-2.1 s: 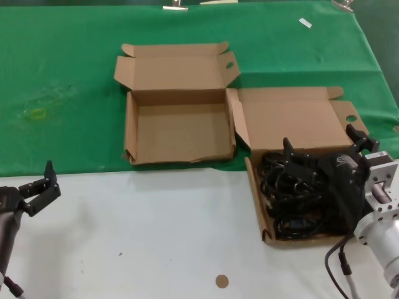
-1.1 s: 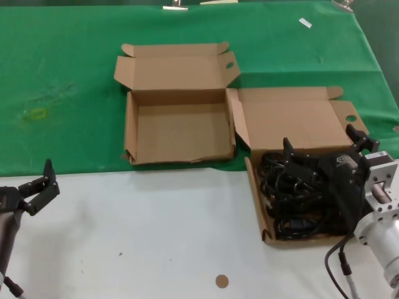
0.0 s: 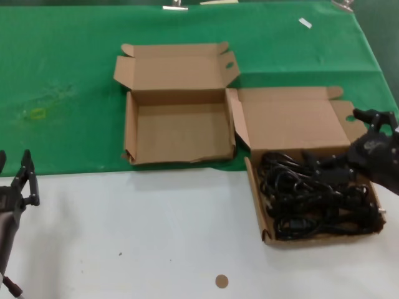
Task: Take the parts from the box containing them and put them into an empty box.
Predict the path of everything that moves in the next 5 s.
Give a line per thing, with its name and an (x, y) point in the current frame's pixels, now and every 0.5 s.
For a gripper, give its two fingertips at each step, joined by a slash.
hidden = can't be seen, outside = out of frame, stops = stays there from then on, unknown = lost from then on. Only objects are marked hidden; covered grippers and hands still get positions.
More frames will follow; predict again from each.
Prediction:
bundled black power cord: (315, 189) (315, 189) (315, 189) (315, 189) (315, 189) (316, 191) (317, 186) (284, 155) (243, 116) (203, 97) (182, 91)
robot's left gripper: (4, 157)/(32, 155) (15, 154)/(23, 154) stops
robot's right gripper: (308, 150)/(358, 112) (329, 194)/(355, 137) (351, 236)/(351, 174) (339, 221)/(336, 168) (331, 213)/(328, 176) (326, 206)/(325, 189) (327, 194)/(326, 185) (304, 149)/(304, 140) (251, 123)/(251, 114) (208, 102)/(208, 93) (187, 97)/(188, 89)

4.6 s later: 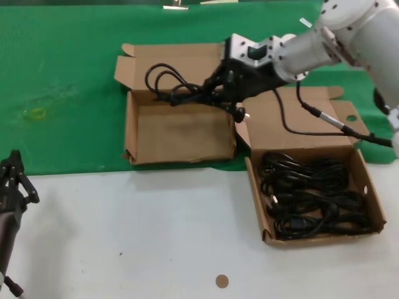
bundled black power cord: (195, 93) (179, 90) (181, 107) (181, 114) stops
robot's left gripper: (17, 154)/(21, 154) (17, 154)/(21, 154) (17, 154)/(21, 154) (17, 154)/(21, 154) (16, 154)/(22, 154) (11, 156)/(29, 154) outside/(44, 157) outside/(51, 160) outside/(55, 162) stops
robot's right gripper: (202, 99)/(202, 91) (186, 96)/(186, 88) (188, 96)/(189, 86) (190, 100)/(192, 80) (185, 111)/(191, 72) (177, 124)/(197, 78) (187, 130)/(220, 89) (213, 134)/(258, 102) (253, 139)/(307, 118) (280, 142)/(339, 128) (280, 142)/(339, 128)

